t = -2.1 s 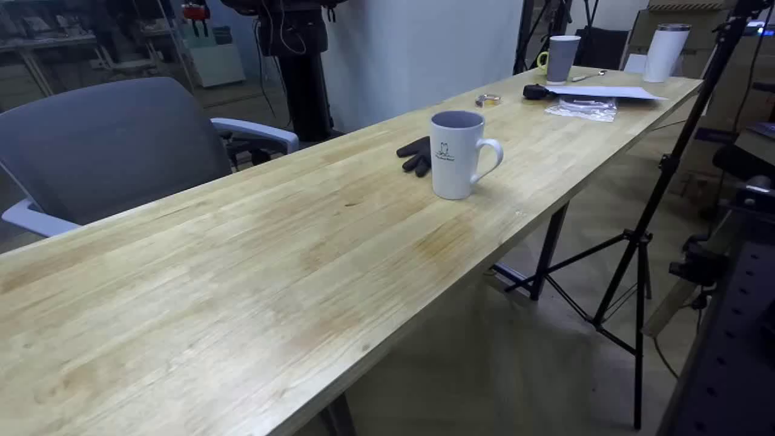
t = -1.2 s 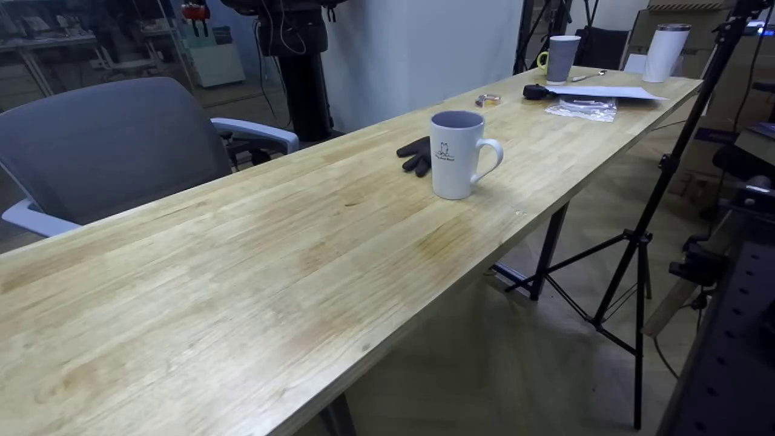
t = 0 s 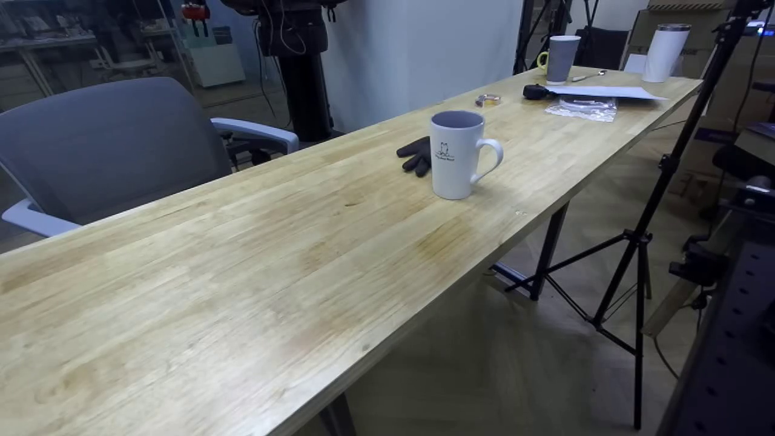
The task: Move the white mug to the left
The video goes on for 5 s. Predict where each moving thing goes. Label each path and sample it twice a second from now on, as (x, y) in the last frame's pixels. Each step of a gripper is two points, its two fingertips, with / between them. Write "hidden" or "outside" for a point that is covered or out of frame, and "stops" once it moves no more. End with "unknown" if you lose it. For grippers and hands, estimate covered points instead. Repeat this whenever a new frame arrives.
gripper: outside outside outside outside outside outside outside outside outside outside (487, 12)/(434, 20)

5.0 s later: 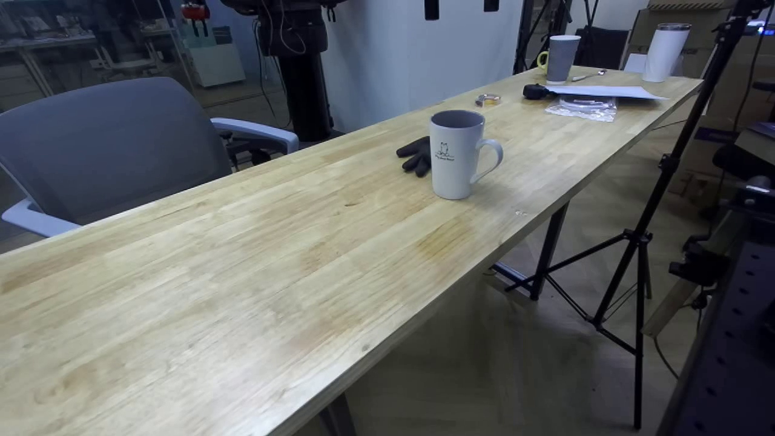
gripper: (487, 12)/(434, 20) (470, 36)/(417, 44) (470, 59)/(418, 69) (478, 84)/(427, 96) (471, 91)/(421, 103) (460, 95)/(411, 109) (459, 110)/(410, 125) (465, 116)/(416, 131) (469, 122)/(422, 138) (471, 126)/(424, 142) (473, 129)/(426, 145)

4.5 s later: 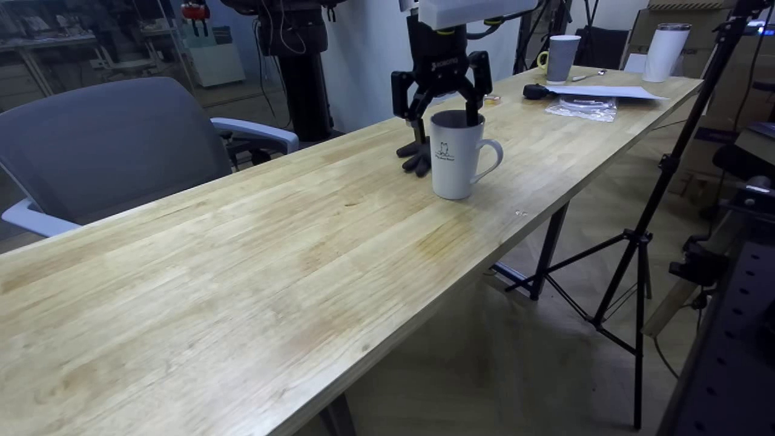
white mug with cartoon print: (460, 155) (460, 155) (465, 154) (472, 151) (475, 145) (457, 83) (440, 61) (424, 59) (406, 64) (388, 78) (375, 96)
gripper: (471, 126)/(424, 142) (473, 129)/(426, 145) (467, 137)/(437, 147) (455, 142)/(449, 144) (454, 136)/(450, 138) (433, 69)/(428, 70) (423, 30)/(417, 31) (403, 38)/(398, 39) (381, 45)/(375, 46) (364, 63)/(358, 64) (351, 85)/(346, 87)

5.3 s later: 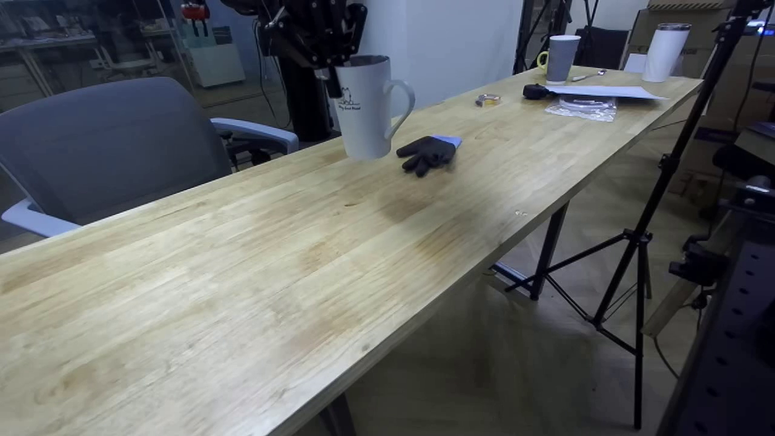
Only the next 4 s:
white mug with cartoon print: (368, 105) (349, 117) (337, 131) (335, 148) (345, 156) (355, 163) (363, 166) stops
gripper: (343, 95)/(337, 97) (322, 107)/(317, 110) (310, 124)/(305, 126) (310, 142)/(305, 145) (321, 152)/(316, 154) (333, 158)/(329, 160) (343, 161)/(338, 164) (353, 153)/(338, 162) (364, 121)/(326, 140)

